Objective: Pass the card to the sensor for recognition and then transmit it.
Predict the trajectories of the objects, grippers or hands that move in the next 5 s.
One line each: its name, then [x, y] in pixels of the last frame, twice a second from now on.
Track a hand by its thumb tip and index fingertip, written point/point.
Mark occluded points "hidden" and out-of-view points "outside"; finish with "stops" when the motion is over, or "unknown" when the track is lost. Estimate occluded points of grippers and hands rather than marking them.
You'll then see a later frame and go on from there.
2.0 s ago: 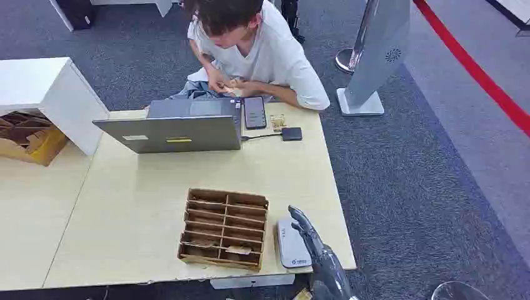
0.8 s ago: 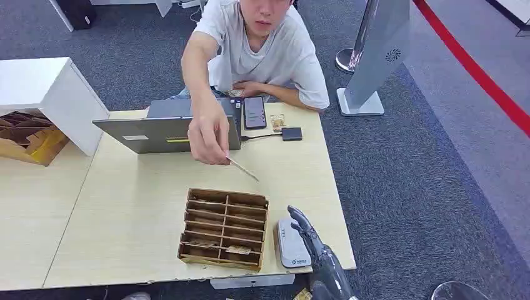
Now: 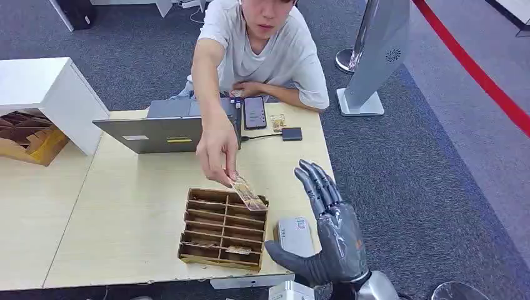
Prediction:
yellow printed card: [248, 193] [290, 189] [296, 179] [299, 173] [295, 174] [281, 202] [289, 232] [290, 239] [291, 245] stops
grey robot hand: [267, 244]/[297, 171] [296, 210]/[320, 134] [298, 187]/[313, 139] [307, 177]/[305, 162] [304, 177]/[299, 169] [291, 204]/[287, 192] [300, 234]/[298, 220] [300, 240]/[299, 226] [301, 246]/[300, 232] stops
human hand on the left: [234, 176]/[231, 185] [272, 176]/[267, 186] [281, 167]/[274, 175] [272, 143]/[256, 156] [250, 101]/[244, 109] [254, 93]/[251, 102] [257, 93]/[256, 103] [252, 93]/[250, 102] [247, 93]/[244, 100] stops
human hand on the right: [234, 86]/[233, 92] [234, 86]/[234, 93] [235, 86]/[236, 94] [237, 85]/[237, 93] [241, 84]/[239, 92] [243, 83]/[240, 90] stops

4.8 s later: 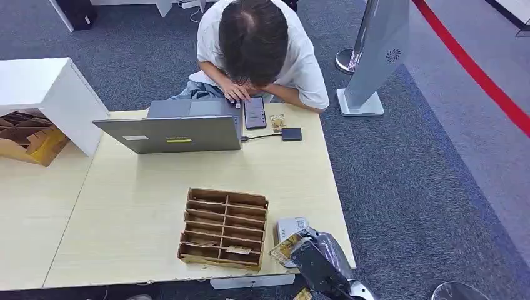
yellow printed card: [291, 247] [289, 244] [293, 242] [297, 240] [299, 239] [301, 239] [299, 236] [300, 229] [300, 223] [301, 220] [305, 214]
grey robot hand: [301, 248]/[301, 234] [299, 244]/[296, 230] [301, 242]/[298, 229] [304, 240]/[301, 228] [307, 238]/[304, 226] [308, 238]/[305, 225] [305, 235]/[301, 224] [302, 227]/[301, 216] [301, 222]/[303, 210] [303, 219]/[305, 206] [307, 214]/[310, 202]

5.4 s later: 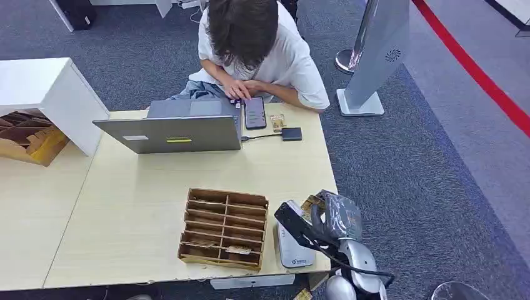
yellow printed card: [311, 207] [309, 195] [307, 184] [299, 173] [286, 163] [273, 153] hidden hidden hidden hidden [246, 90]
grey robot hand: [315, 207]/[317, 196] [315, 196]/[316, 185] [315, 186]/[316, 173] [306, 176]/[306, 164] [291, 166]/[290, 154] [276, 157]/[274, 145] [252, 174]/[271, 127] [247, 199]/[282, 122] [263, 224]/[298, 142] [259, 240]/[285, 161] [249, 244]/[258, 175]
human hand on the left: [248, 91]/[248, 99] [248, 91]/[250, 99] [249, 91]/[251, 99] [251, 103]/[254, 112] [254, 123]/[257, 134] [256, 143]/[261, 156] [252, 113]/[254, 125] [250, 87]/[253, 98] [252, 88]/[254, 99] [248, 90]/[245, 104] [245, 88]/[245, 102]

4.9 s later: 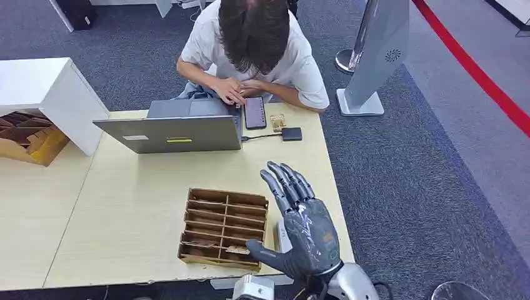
yellow printed card: [246, 90] [246, 89] [249, 92] [245, 90] [244, 89] [241, 87] [238, 86] [236, 87] stops
grey robot hand: [249, 244]/[263, 172] [246, 246]/[240, 183] [244, 263]/[231, 207] [243, 271]/[225, 218] [246, 274]/[229, 221] [247, 274]/[230, 224] [247, 272]/[230, 226] [246, 272]/[230, 228] [246, 272]/[231, 230] [244, 270]/[232, 235] [243, 265]/[235, 243]
human hand on the left: [245, 89]/[244, 104] [243, 86]/[246, 96] [246, 90]/[247, 113] [247, 89]/[244, 110] [245, 87]/[246, 107] [240, 85]/[239, 101] [235, 82]/[230, 94] [228, 84]/[221, 95] [219, 89]/[211, 101] [214, 93]/[204, 105] [213, 93]/[203, 105]

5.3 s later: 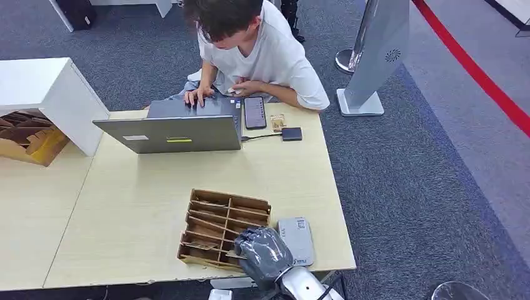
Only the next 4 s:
yellow printed card: [238, 254] [236, 253] [236, 247] [242, 228] [248, 208] [251, 197] [251, 191] [245, 154] [233, 96]
brown cardboard divider box: [224, 231] [226, 231] [227, 231] [230, 227] [232, 224] stops
yellow printed card: [201, 244] [204, 242] [207, 239] [210, 236] [213, 234] stops
grey robot hand: [242, 262]/[236, 248] [239, 259]/[234, 245] [238, 253]/[234, 240] [245, 237]/[242, 224] [252, 222]/[249, 208] [254, 212]/[252, 199] [255, 207]/[253, 193] [250, 208]/[255, 177] [241, 214]/[257, 154]
human hand on the left: [213, 93]/[203, 105] [228, 85]/[222, 96] [241, 87]/[238, 96] [248, 125]/[241, 131] [255, 164]/[245, 167] [255, 180]/[243, 181] [251, 181]/[237, 183] [243, 149]/[231, 153] [232, 95]/[226, 103]

